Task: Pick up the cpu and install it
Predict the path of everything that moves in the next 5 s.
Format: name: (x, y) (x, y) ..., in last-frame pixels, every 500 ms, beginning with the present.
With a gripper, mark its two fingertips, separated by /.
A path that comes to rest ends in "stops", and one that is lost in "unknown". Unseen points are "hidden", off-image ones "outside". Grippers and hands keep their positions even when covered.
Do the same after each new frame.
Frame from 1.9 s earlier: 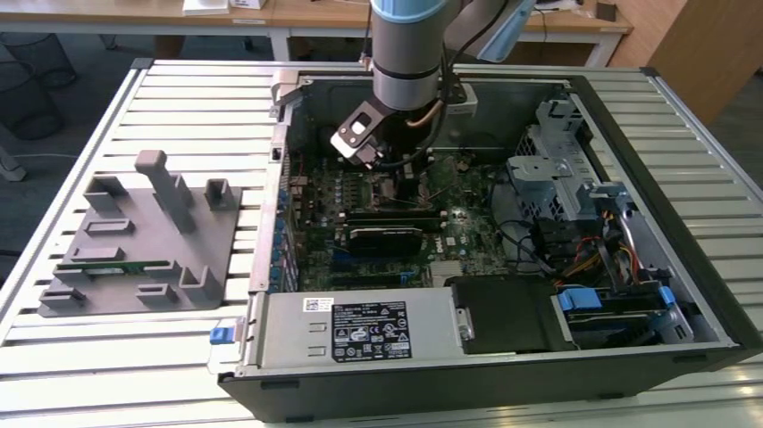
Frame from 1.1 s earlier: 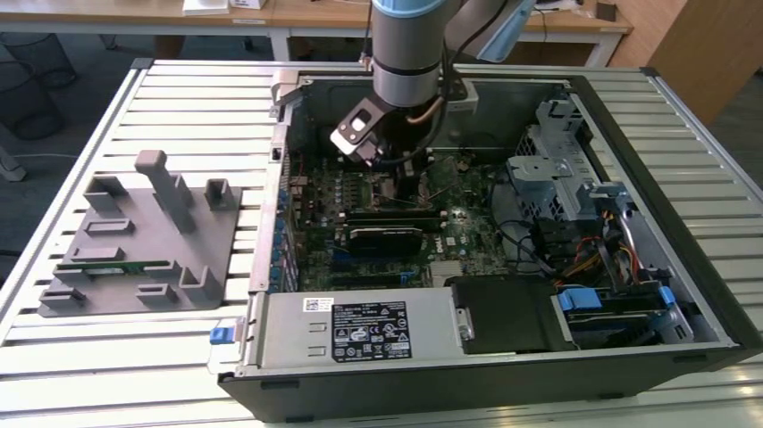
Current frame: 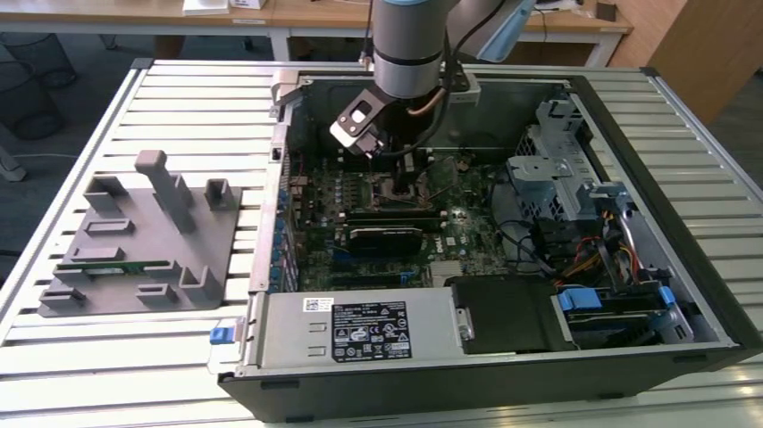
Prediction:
gripper: (401, 199)/(398, 183) (400, 193)/(399, 187) (400, 189)/(399, 188) (400, 188)/(400, 187) (400, 187)/(400, 186) (400, 185)/(400, 184) (400, 182)/(400, 181) (401, 178)/(401, 177) (401, 173)/(401, 173) (402, 167)/(402, 167) (402, 166)/(402, 166)

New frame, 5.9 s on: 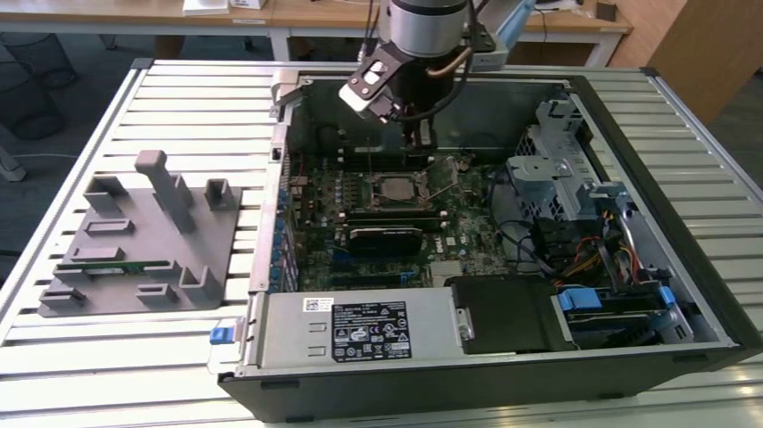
gripper: (412, 171)/(411, 171) (427, 170)/(427, 170) (440, 168)/(440, 168) (449, 165)/(449, 165) (461, 165)/(461, 165) (465, 166)/(465, 166) (467, 167)/(467, 167) (467, 170)/(467, 170) (466, 173)/(466, 173) (464, 174)/(464, 174) (454, 174)/(454, 174)

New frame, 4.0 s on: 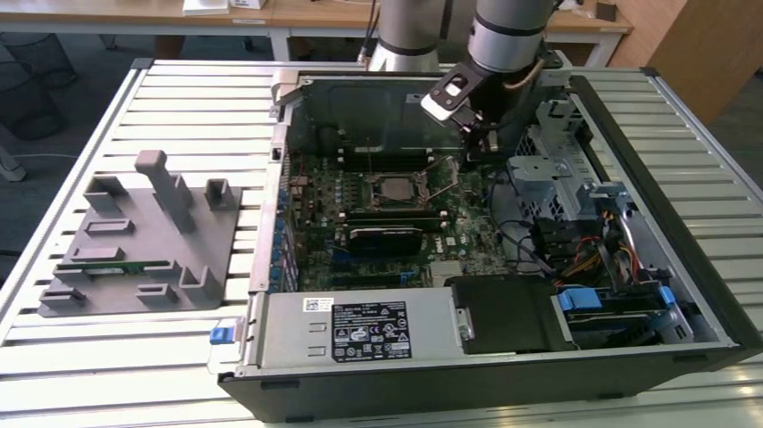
metal CPU socket cover: (440, 178) (437, 177) (434, 175) (425, 178) (412, 182) (399, 187) stops
gripper: (466, 173)/(466, 173) (464, 174)/(464, 174) (454, 174)/(454, 174) (442, 175)/(442, 175) (433, 175)/(433, 175) (425, 176)/(425, 176) (419, 178)/(419, 177) (411, 180)/(411, 179) (408, 180)/(408, 180) stops

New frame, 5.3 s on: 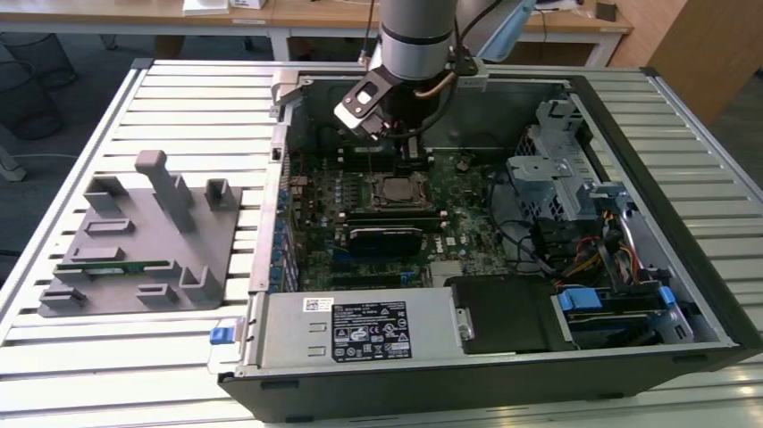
gripper: (401, 180)/(401, 180) (397, 180)/(397, 180) (394, 180)/(394, 180) (391, 181)/(390, 180) (385, 181)/(385, 180) (384, 174)/(384, 174) (385, 166)/(385, 165) stops

